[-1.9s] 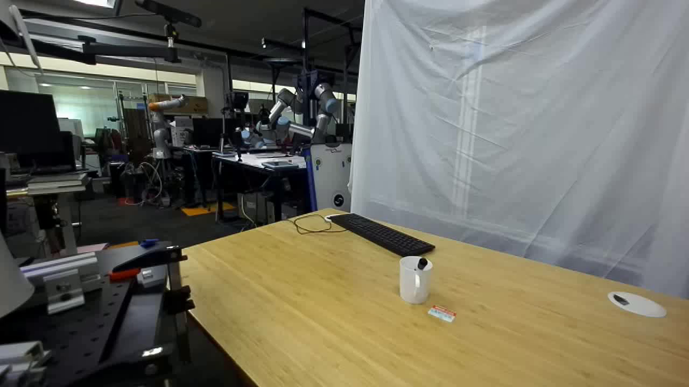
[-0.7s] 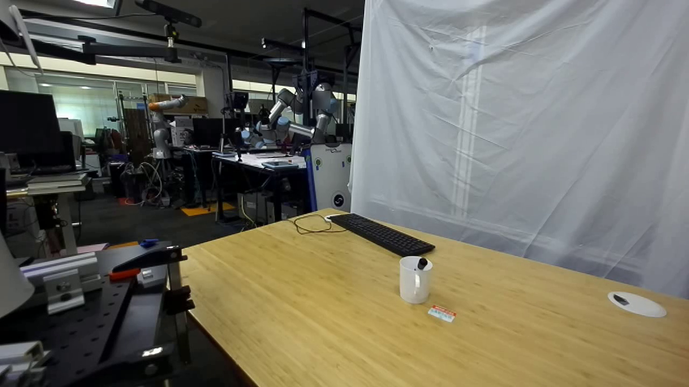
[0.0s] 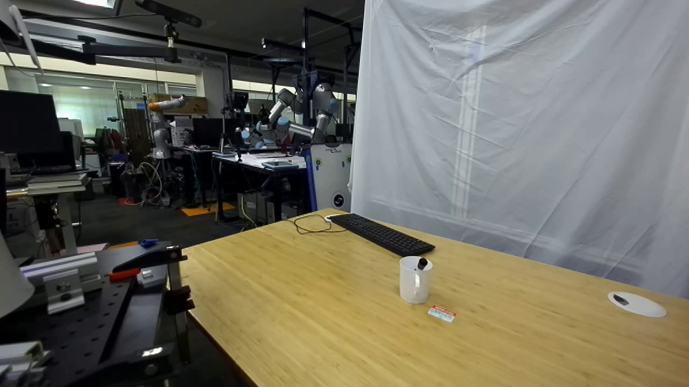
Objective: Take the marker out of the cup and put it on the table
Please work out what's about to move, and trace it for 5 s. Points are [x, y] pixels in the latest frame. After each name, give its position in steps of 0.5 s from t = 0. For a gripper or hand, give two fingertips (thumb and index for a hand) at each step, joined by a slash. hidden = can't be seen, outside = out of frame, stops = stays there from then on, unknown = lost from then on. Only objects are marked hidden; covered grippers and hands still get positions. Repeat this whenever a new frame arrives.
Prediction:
human hand on the left: outside outside outside outside outside [3, 66]/[15, 68] [14, 94]/[30, 96] [26, 111]/[43, 113] [38, 128]/[55, 131] [37, 134]/[53, 139] [36, 140]/[52, 146]
human hand on the right: outside outside outside outside outside [6, 212]/[16, 217] [17, 210]/[24, 215] [24, 207]/[31, 212] [30, 205]/[38, 210] stops
gripper: outside outside outside outside outside/[256, 11] [351, 70]/[333, 83] [387, 102]/[382, 111] [410, 149]/[418, 153] [423, 171]/[434, 175] [437, 186]/[449, 190] [437, 198]/[449, 202]

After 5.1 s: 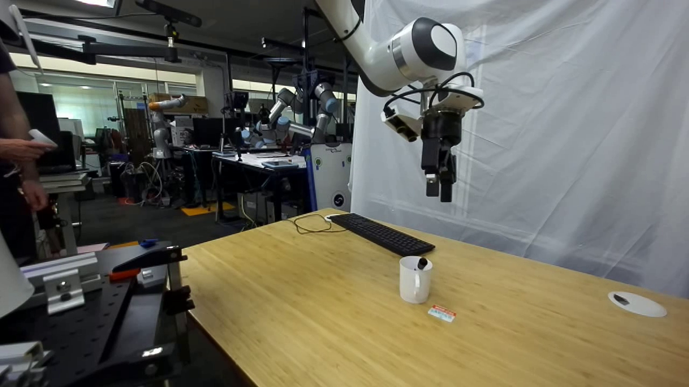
human hand on the left: [36, 141]/[52, 147] [30, 138]/[48, 145] [9, 124]/[27, 133] outside outside [4, 128]/[17, 140] [9, 131]/[25, 143] [13, 132]/[30, 145] outside outside outside
human hand on the right: [32, 205]/[40, 210] [31, 205]/[39, 210] [28, 205]/[36, 210] [21, 207]/[29, 212] [14, 209]/[21, 215] [9, 210]/[16, 217] [13, 209]/[20, 215] [14, 209]/[20, 215] [9, 211]/[14, 217] [3, 213]/[8, 220] [2, 214]/[6, 221]
gripper: [436, 198]/[447, 203] [429, 200]/[437, 205] [421, 194]/[415, 198] [416, 185]/[394, 186] [407, 196]/[371, 192] [396, 208]/[352, 199] [422, 205]/[372, 196] [433, 199]/[384, 192] [434, 204]/[386, 197] [434, 204]/[387, 197] [438, 227]/[391, 220]

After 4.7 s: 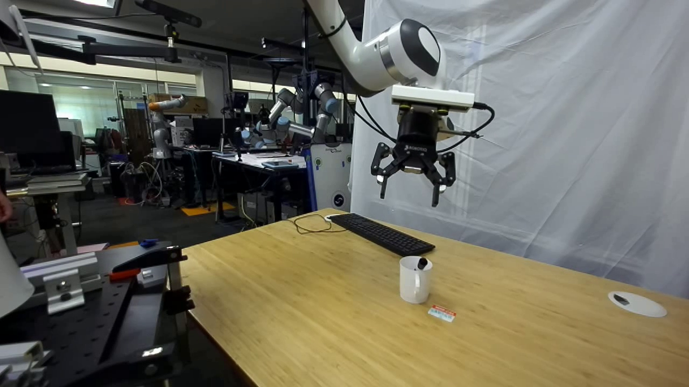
marker with black cap: [416, 277] [416, 277] [416, 277] [416, 277] [416, 277] [416, 277] [417, 277] [419, 273] [416, 264] [414, 250] [416, 233]
gripper: [434, 206]/[386, 199] [438, 238]/[393, 232] [438, 250]/[400, 245] [439, 261]/[404, 257] [444, 268]/[410, 263] [446, 272]/[411, 267] [442, 278]/[420, 276] [435, 277]/[427, 276] [430, 271]/[422, 270] [427, 256]/[419, 254] [431, 237]/[422, 236]

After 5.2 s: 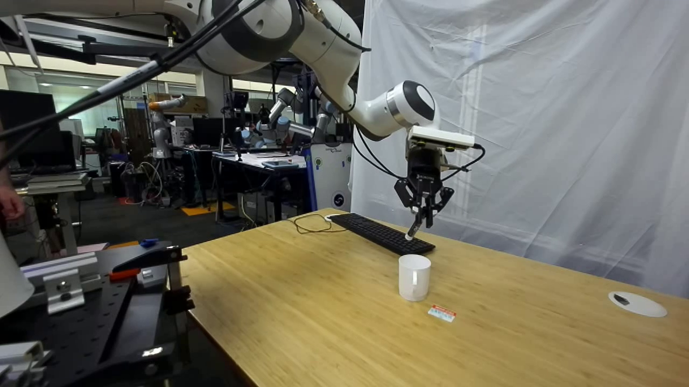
marker with black cap: [417, 224] [411, 208] [409, 218] [401, 225] [369, 223] [349, 235] [352, 244] [357, 254] [362, 263] [363, 268] [358, 273]
gripper: [429, 228]/[421, 226] [420, 214]/[413, 213] [420, 224]/[413, 224] [408, 235]/[401, 235] [375, 234]/[367, 233] [351, 246]/[344, 245] [354, 259]/[347, 258] [360, 267]/[353, 266] [365, 275]/[358, 274] [367, 281]/[359, 280] [370, 283]/[355, 280]

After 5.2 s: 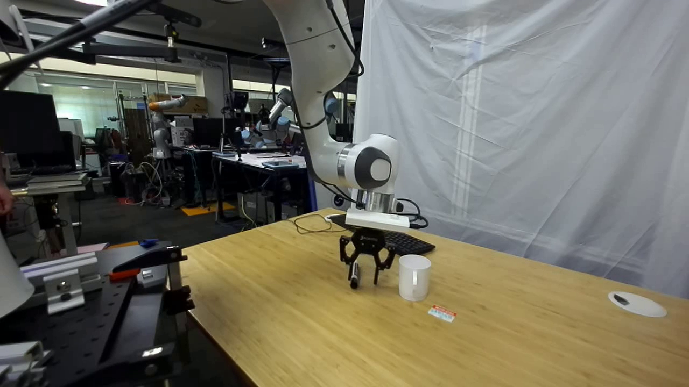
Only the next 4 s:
marker with black cap: [354, 274] [339, 274] [320, 274] [301, 273] [284, 273] [267, 272] [248, 272] [232, 271] [221, 270]
gripper: [373, 282]/[352, 279] [381, 277]/[347, 273] [383, 267]/[350, 263] [383, 264]/[349, 260] stops

